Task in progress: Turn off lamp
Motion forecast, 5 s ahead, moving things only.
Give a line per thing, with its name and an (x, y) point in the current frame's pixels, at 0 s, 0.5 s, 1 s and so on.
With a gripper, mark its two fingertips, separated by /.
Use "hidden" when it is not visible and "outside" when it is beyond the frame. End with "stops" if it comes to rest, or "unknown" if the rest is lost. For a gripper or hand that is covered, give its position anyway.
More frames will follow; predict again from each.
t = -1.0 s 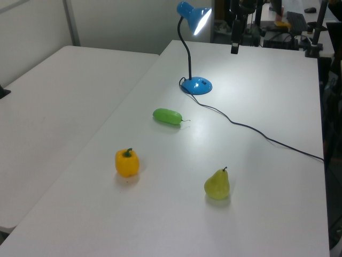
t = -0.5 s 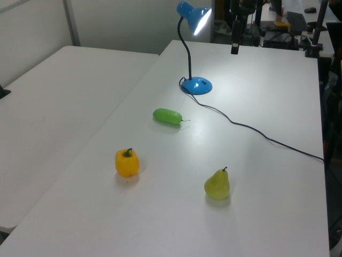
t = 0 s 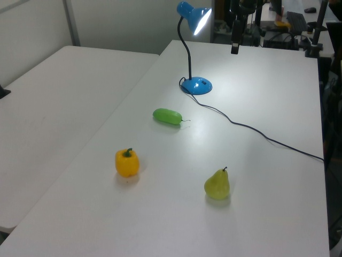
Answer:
robot gripper: (234, 53)/(236, 44) (234, 54)/(237, 47) (235, 54)/(237, 50) (236, 53)/(237, 51) (236, 52)/(237, 51) (236, 53)/(237, 52) (237, 53)/(237, 52) (229, 59)/(230, 58) (219, 61)/(220, 60) (210, 64)/(211, 64) (206, 70)/(207, 69)

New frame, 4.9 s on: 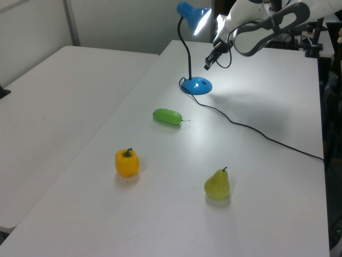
robot gripper: (206, 69)/(207, 68) (205, 75)/(206, 75) (203, 80)/(204, 79) (203, 82)/(204, 81) (204, 82)/(205, 82) (204, 83)/(205, 82) (212, 82)/(213, 79) (229, 80)/(228, 73) (245, 64)/(243, 55) (240, 55)/(241, 46) (232, 58)/(236, 49)

